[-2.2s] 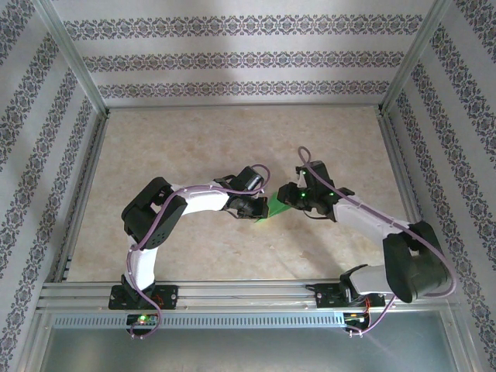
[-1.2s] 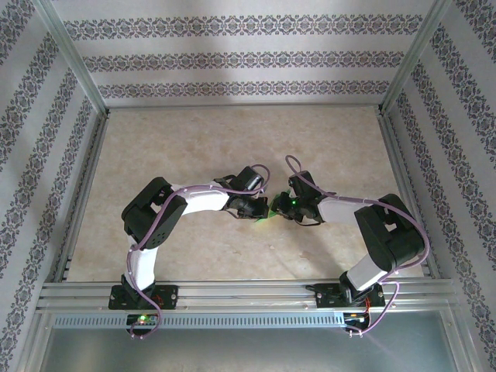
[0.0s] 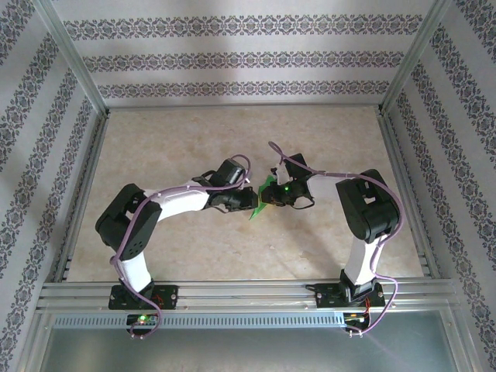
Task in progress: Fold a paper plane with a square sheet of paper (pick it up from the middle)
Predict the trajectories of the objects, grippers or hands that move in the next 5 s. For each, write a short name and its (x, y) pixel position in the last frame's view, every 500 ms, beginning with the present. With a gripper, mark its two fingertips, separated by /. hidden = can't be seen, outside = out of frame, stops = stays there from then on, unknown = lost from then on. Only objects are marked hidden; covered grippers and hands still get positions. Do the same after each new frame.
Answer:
robot's left gripper: (255, 205)/(257, 205) (259, 213)/(261, 212) (257, 213)/(258, 213) (256, 214)/(257, 214) (254, 214)/(256, 214) (254, 216)/(256, 215) (251, 217)/(253, 217) (252, 213)/(254, 213) stops
robot's right gripper: (261, 201)/(263, 202) (261, 201)/(264, 202) (261, 201)/(264, 202) (262, 201)/(264, 202) (262, 201)/(265, 202) (262, 201)/(265, 202) (262, 201)/(265, 202) (262, 201)/(265, 202) (262, 201)/(264, 202) (263, 198)/(269, 199) (268, 191)/(286, 194)

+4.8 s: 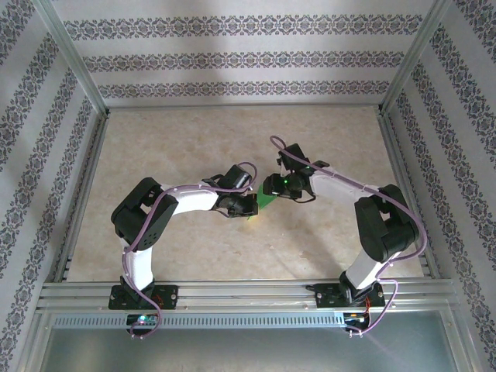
robot's left gripper: (256, 213)/(256, 213) (256, 213)/(256, 213) (259, 211)/(259, 211) (262, 205)/(263, 205) (261, 207)/(262, 207) stops
robot's right gripper: (267, 191)/(280, 193) (270, 192)/(287, 195) (276, 194)/(288, 196) (277, 194)/(288, 196) (279, 195)/(287, 196) (280, 194)/(287, 195) (277, 184)/(282, 185) (267, 197)/(267, 197) (269, 202)/(269, 202) (287, 198)/(287, 199) (299, 192)/(300, 193)

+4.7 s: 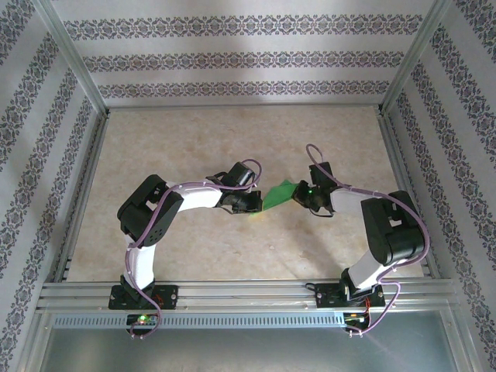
robot's left gripper: (259, 210)/(259, 210) (259, 210)/(259, 210) (260, 210)/(260, 210) (260, 210)/(260, 210) (261, 209)/(263, 209) (268, 199)/(270, 199) (268, 203)/(269, 203) (268, 203)/(269, 203) (268, 203)/(269, 203) (268, 200)/(269, 200) (260, 210)/(261, 210)
robot's right gripper: (295, 196)/(296, 197) (285, 190)/(288, 191) (289, 187)/(305, 193) (293, 193)/(303, 197) (295, 195)/(302, 197) (292, 193)/(301, 196) (289, 185)/(296, 187) (281, 192)/(284, 194) (299, 185)/(302, 188) (284, 183)/(287, 185) (272, 195)/(275, 197)

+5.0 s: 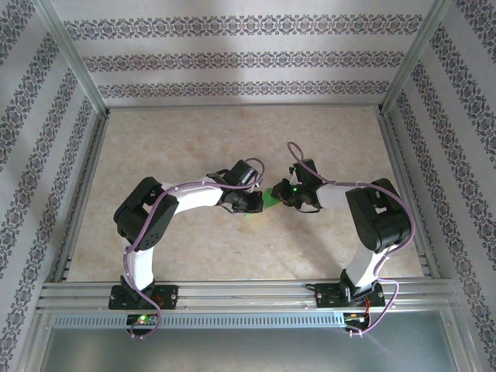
green folded paper: (273, 196) (273, 196) (273, 196) (273, 195) (274, 194) (276, 194) (278, 196) (274, 197) (259, 196) (244, 195) (238, 195)
robot's left gripper: (260, 210)/(261, 210) (255, 213)/(256, 213) (251, 214)/(251, 214) (232, 213)/(234, 212) (204, 195)/(222, 192) (191, 192)/(215, 188) (190, 193)/(214, 190) (189, 193)/(214, 190) (189, 193)/(214, 190) (187, 192)/(208, 186) (206, 193)/(218, 187)
robot's right gripper: (272, 195)/(275, 197) (272, 194)/(275, 196) (272, 194)/(275, 196) (272, 191)/(276, 194) (264, 181)/(281, 185) (265, 182)/(283, 187) (272, 189)/(284, 193) (274, 191)/(282, 194) (272, 185)/(272, 185) (239, 174)/(239, 174) (245, 189)/(247, 190)

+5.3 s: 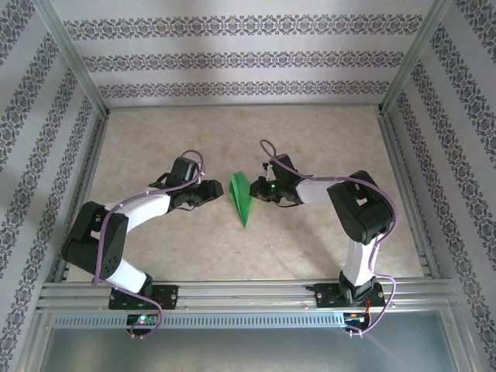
robot's left gripper: (213, 196)/(222, 192) (230, 195)/(237, 193) (236, 194)/(236, 194) (226, 198)/(226, 198) (223, 199)/(226, 197) (230, 197)/(237, 194) (233, 203)/(241, 200) (238, 207)/(248, 205) (239, 207)/(251, 206) (242, 205)/(247, 205) (242, 204)/(243, 204)
robot's right gripper: (250, 192)/(252, 193) (253, 193)/(255, 193) (253, 193)/(255, 194) (257, 192)/(259, 193) (258, 193)/(259, 194) (258, 194)/(259, 194) (258, 194)/(259, 194) (258, 194)/(259, 194) (258, 194)/(259, 195) (257, 194)/(259, 195) (261, 189)/(269, 193)

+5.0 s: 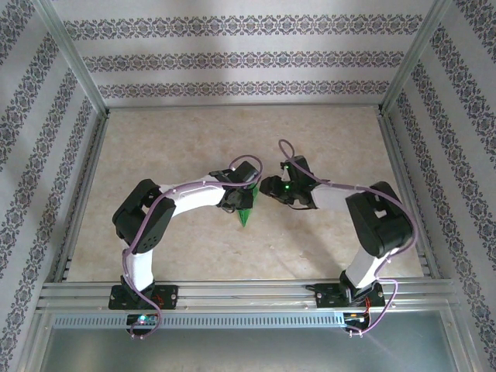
green folded paper: (245, 195) (247, 193) (242, 173) (237, 153) stops
robot's left gripper: (242, 204)/(243, 204) (242, 203)/(246, 204) (242, 201)/(243, 201) (234, 163)/(235, 163) (235, 163)/(239, 164) (232, 163)/(239, 164) (232, 163)/(240, 163) (229, 145)/(243, 144) (196, 142)/(220, 140) (118, 189)/(145, 177) (131, 184)/(159, 179)
robot's right gripper: (261, 189)/(270, 193) (278, 185)/(287, 191) (279, 182)/(292, 190) (279, 180)/(295, 189) (280, 181)/(297, 190) (280, 182)/(297, 191) (280, 180)/(298, 189) (285, 176)/(303, 186) (299, 158)/(322, 167) (344, 169)/(372, 179) (329, 170)/(357, 174)

